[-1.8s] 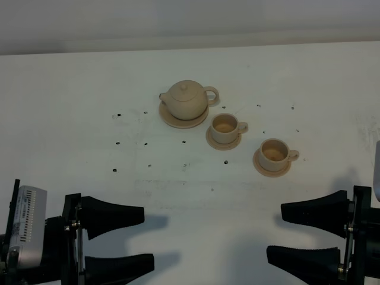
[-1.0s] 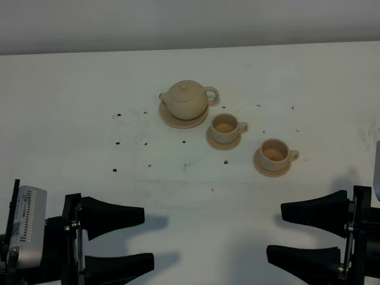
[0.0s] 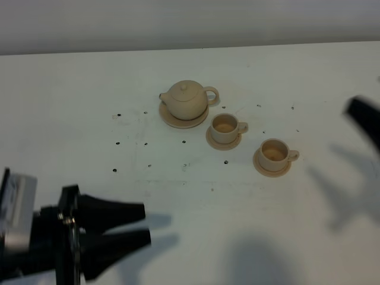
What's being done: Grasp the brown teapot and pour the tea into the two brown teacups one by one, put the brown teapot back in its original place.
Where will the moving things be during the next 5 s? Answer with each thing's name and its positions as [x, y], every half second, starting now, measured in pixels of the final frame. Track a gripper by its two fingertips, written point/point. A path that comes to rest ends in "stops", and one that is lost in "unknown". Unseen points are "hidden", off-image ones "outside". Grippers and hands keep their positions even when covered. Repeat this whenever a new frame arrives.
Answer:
left gripper: [144, 211]/[150, 237] [113, 120]/[125, 134] [95, 102]/[110, 115] [79, 77]/[96, 88] [72, 34]/[88, 42] [70, 22]/[85, 27] [100, 36]/[111, 38] [138, 56]/[145, 55] [160, 62]/[168, 60] [178, 64]/[189, 62] [186, 76]/[199, 74]

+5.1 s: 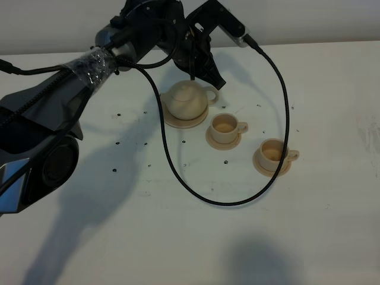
left gripper: [187, 79]/[201, 77] [192, 90]/[207, 89] [193, 91]/[208, 91] [194, 92]/[209, 92] [193, 95]/[208, 96] [193, 93]/[208, 97] [197, 96]/[212, 100] [199, 100]/[213, 104] [196, 100]/[209, 106] [198, 102]/[210, 108] [200, 103]/[212, 109]

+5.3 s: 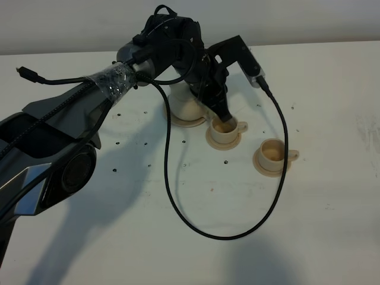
left gripper: [201, 105]/[213, 110] [197, 106]/[207, 113] [192, 106]/[202, 114] [190, 106]/[198, 113] [192, 99]/[202, 105] [188, 82]/[204, 91] [177, 73]/[198, 87] [170, 94]/[187, 107] [169, 103]/[186, 113] [174, 116]/[195, 122] [178, 122]/[200, 126]

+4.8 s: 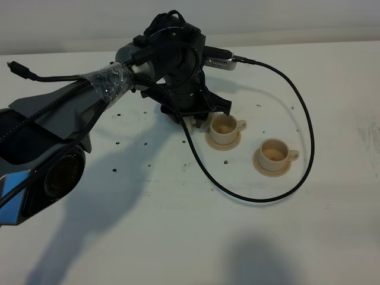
brown teapot: [191, 104] [191, 104] [191, 104] [192, 103] [192, 101] [190, 94] [185, 83] [184, 79] [202, 78] [209, 76] [211, 76]
left gripper: [177, 122]/[199, 126] [179, 121]/[201, 125] [181, 121]/[199, 124] [187, 121]/[194, 122] [188, 120]/[195, 121] [184, 115]/[192, 115] [177, 104]/[185, 105] [176, 99]/[184, 101] [185, 91]/[191, 94] [191, 87]/[196, 92] [193, 87]/[197, 91]

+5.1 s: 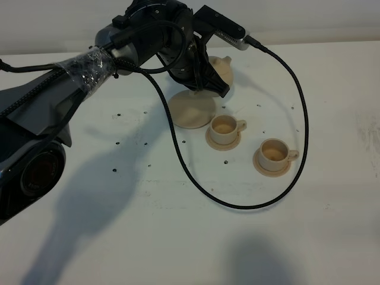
brown teapot: [211, 76] [214, 73] [215, 74] [228, 75] [249, 82] [276, 90] [274, 103] [266, 113] [257, 112] [255, 108] [249, 112]
left gripper: [193, 87]/[198, 91] [194, 85]/[199, 89] [195, 85]/[199, 89] [206, 84]/[210, 89] [224, 86]/[228, 91] [248, 88]/[250, 95] [246, 98]/[247, 105] [239, 105]/[238, 112] [230, 104]/[229, 111] [228, 98]/[227, 105] [223, 101]/[221, 108]

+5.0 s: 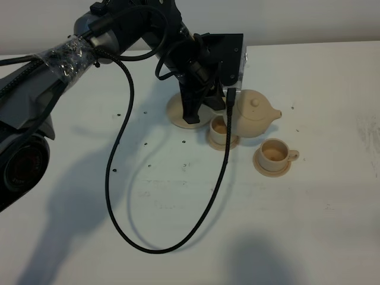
brown teapot: [249, 113] [244, 119] [236, 122] [235, 121] [236, 122] [237, 125] [238, 125] [239, 126] [238, 122] stops
left gripper: [223, 102]/[221, 109] [218, 105]/[215, 112] [211, 107]/[208, 113] [210, 106]/[207, 112] [213, 107]/[209, 113] [216, 109]/[212, 115] [218, 109]/[214, 115] [221, 108]/[217, 114] [221, 103]/[217, 109] stops

